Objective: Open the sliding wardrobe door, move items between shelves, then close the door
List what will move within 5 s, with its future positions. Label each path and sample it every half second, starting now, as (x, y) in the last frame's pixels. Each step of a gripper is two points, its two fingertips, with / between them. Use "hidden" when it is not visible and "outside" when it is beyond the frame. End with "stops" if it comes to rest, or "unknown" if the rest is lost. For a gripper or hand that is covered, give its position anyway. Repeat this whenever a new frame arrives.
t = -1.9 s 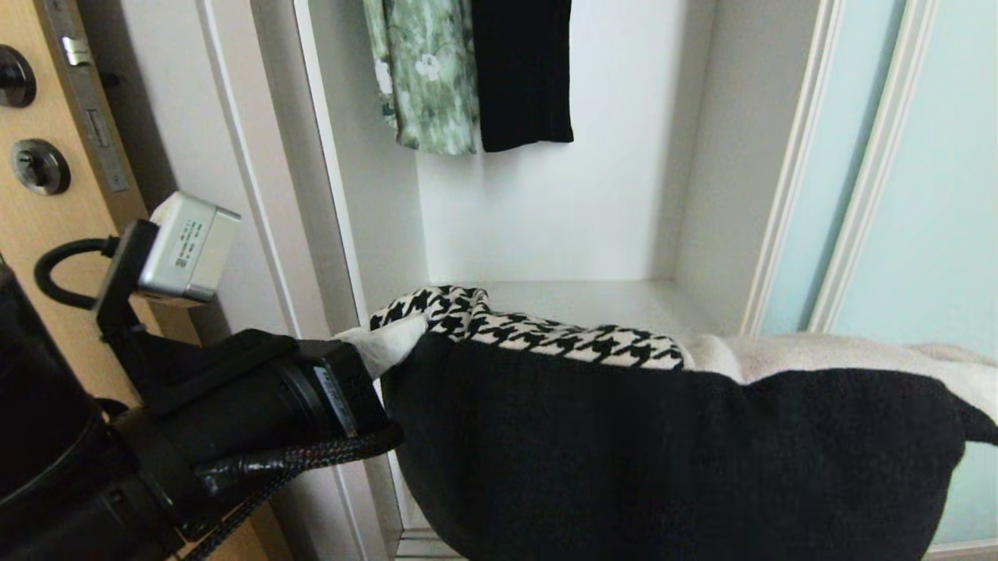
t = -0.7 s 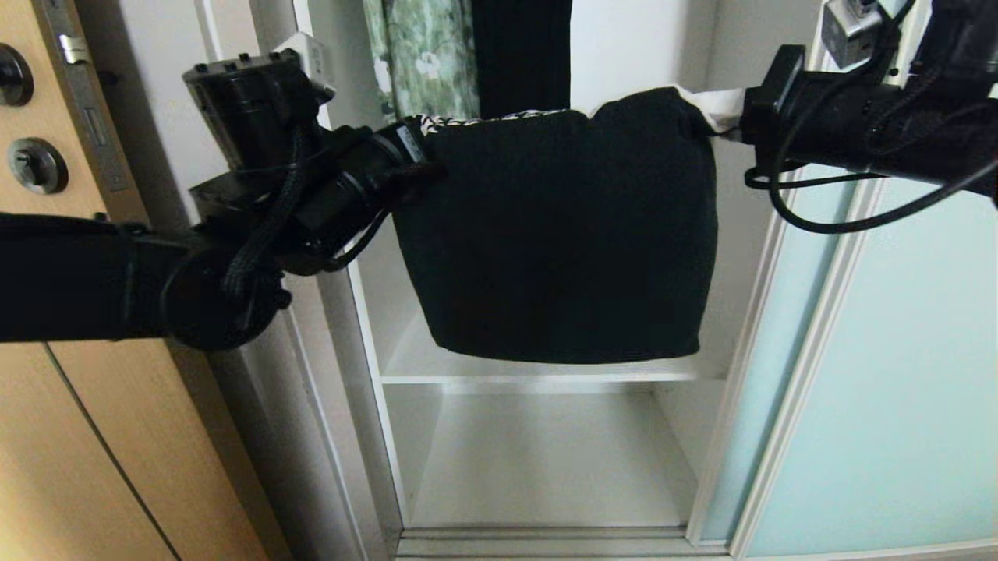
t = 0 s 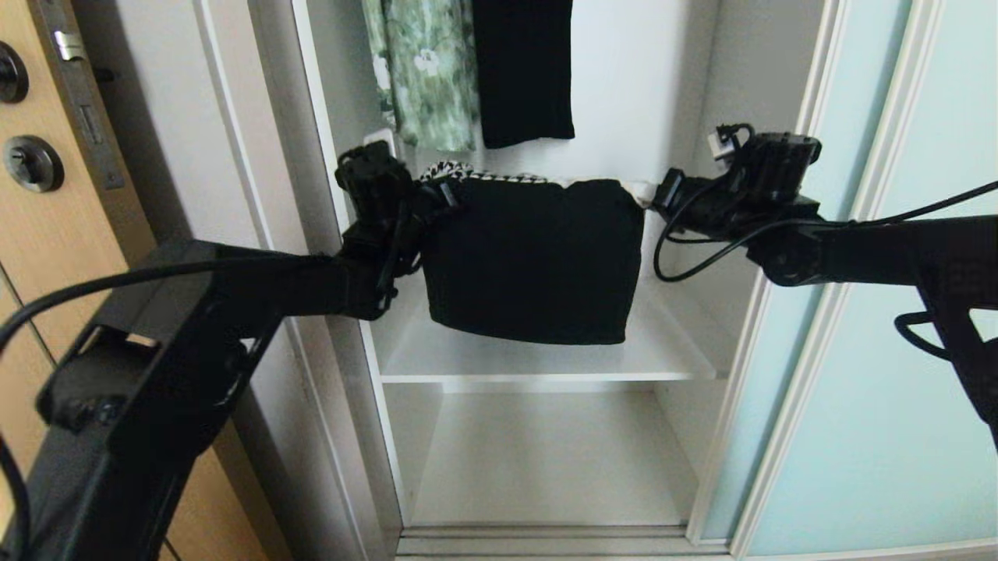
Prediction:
houndstooth patchwork pillow: (533, 256) (542, 285) (542, 292) (541, 298) (541, 302) stops
robot's left gripper: (435, 171)/(436, 171) (448, 256)/(449, 255) (456, 316)/(457, 316) (443, 296)/(444, 296) (446, 311)/(447, 311) (432, 308)/(458, 305) (426, 324)/(467, 321) (412, 309)/(462, 308) (396, 287)/(432, 286) (318, 283)/(320, 283) (114, 349)/(116, 348)
robot's right gripper: (626, 180)/(627, 182) (626, 248)/(628, 250) (635, 288)/(636, 290) (630, 298)/(632, 300) (628, 299)/(630, 301) (621, 295)/(636, 308) (621, 297)/(645, 316) (625, 300)/(654, 321) (651, 313)/(675, 329) (718, 347)/(719, 347) (801, 414)/(802, 415)

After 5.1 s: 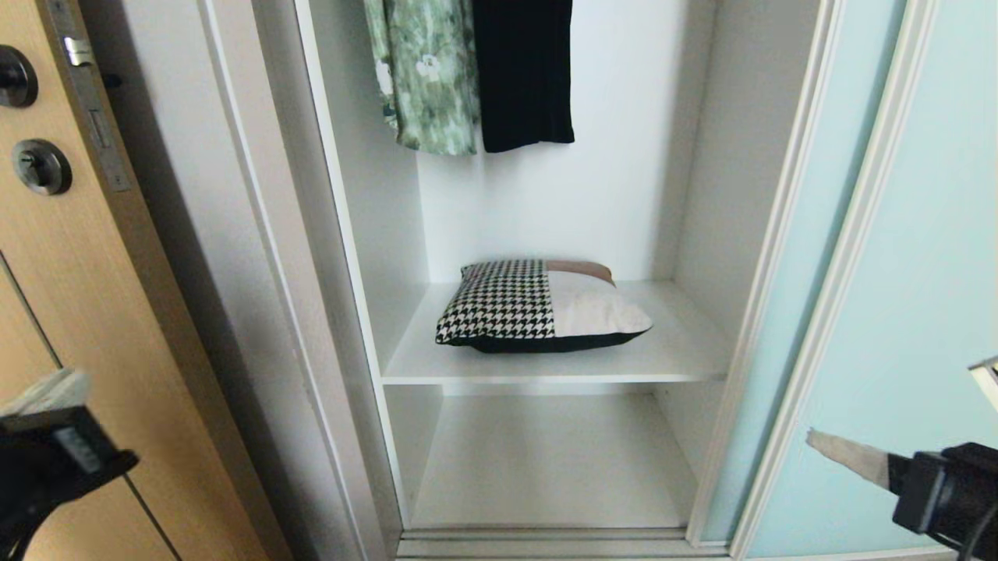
robot's left gripper: (82, 369)/(84, 368) outside outside outside stops
robot's right gripper: (814, 425)/(815, 425) (943, 526)/(944, 526) outside outside outside outside outside outside outside outside outside

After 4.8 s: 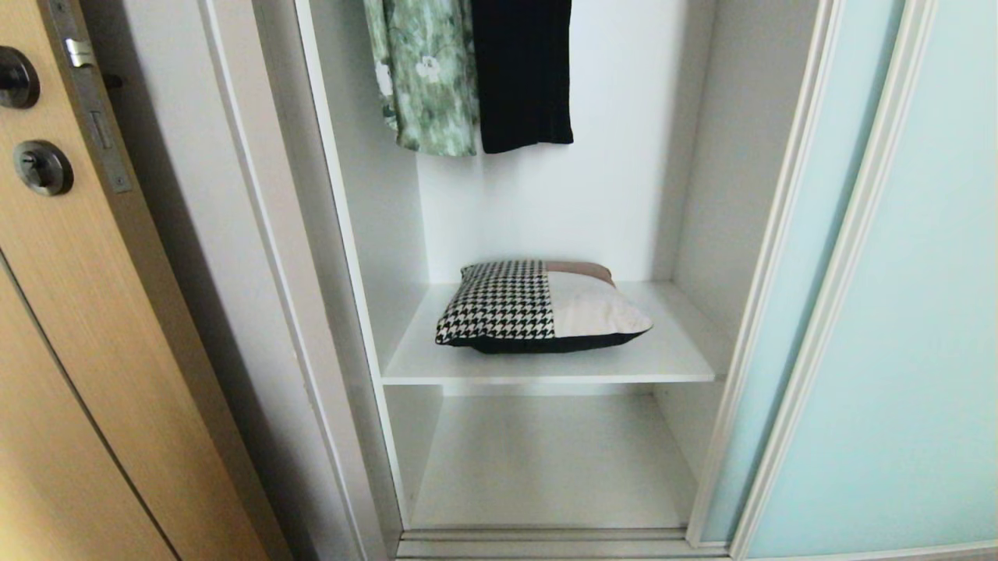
robot's right gripper: outside outside outside outside outside outside outside (953, 222)/(954, 223) (931, 223)/(931, 224) (893, 228)/(893, 229) (874, 233)/(874, 234)

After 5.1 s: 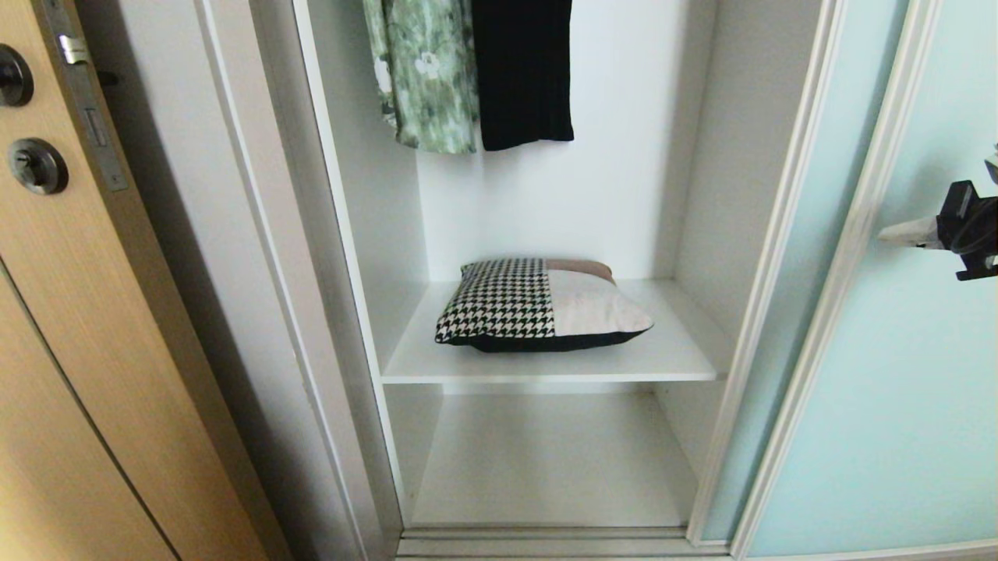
light blue sliding wardrobe door: (911, 324) (911, 324) (911, 324) (910, 324) (905, 322) (894, 317) (872, 308) (840, 296) (811, 286) (789, 279) (772, 274)
robot's right gripper: (874, 233)/(874, 234) (871, 238)/(872, 239) (868, 248)/(868, 249) (861, 253)/(862, 253) (850, 251)/(851, 251) (830, 249)/(830, 249) (771, 248)/(772, 249) (710, 256)/(711, 257) (734, 255)/(735, 256) (814, 234)/(814, 235) (910, 226)/(911, 227)

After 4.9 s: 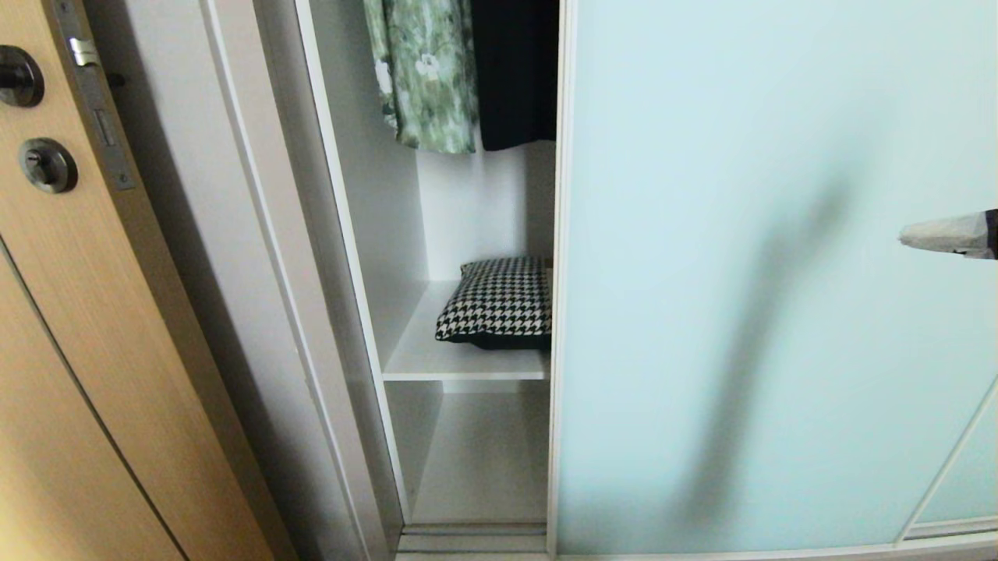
light blue sliding wardrobe door: (773, 274) (766, 272) (764, 271) (764, 271) (764, 271) (764, 271) (764, 271) (764, 271) (764, 271) (762, 271) (751, 268)
robot's right gripper: (896, 227)/(897, 228) outside outside outside outside outside outside outside (984, 327)/(984, 328) (956, 322)/(956, 323) (933, 324)/(933, 325)

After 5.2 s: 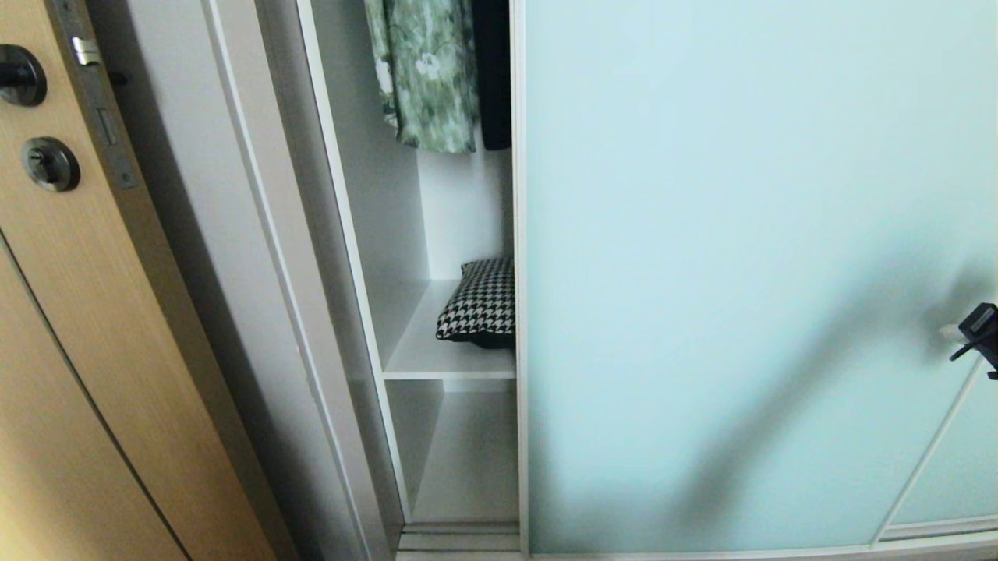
robot's right gripper: (927, 327)/(928, 328) (926, 324)/(927, 325) (898, 301)/(899, 301) (864, 290)/(865, 291) (832, 291)/(833, 291) (796, 291)/(797, 291) (797, 283)/(798, 283) (970, 254)/(971, 255) outside outside outside

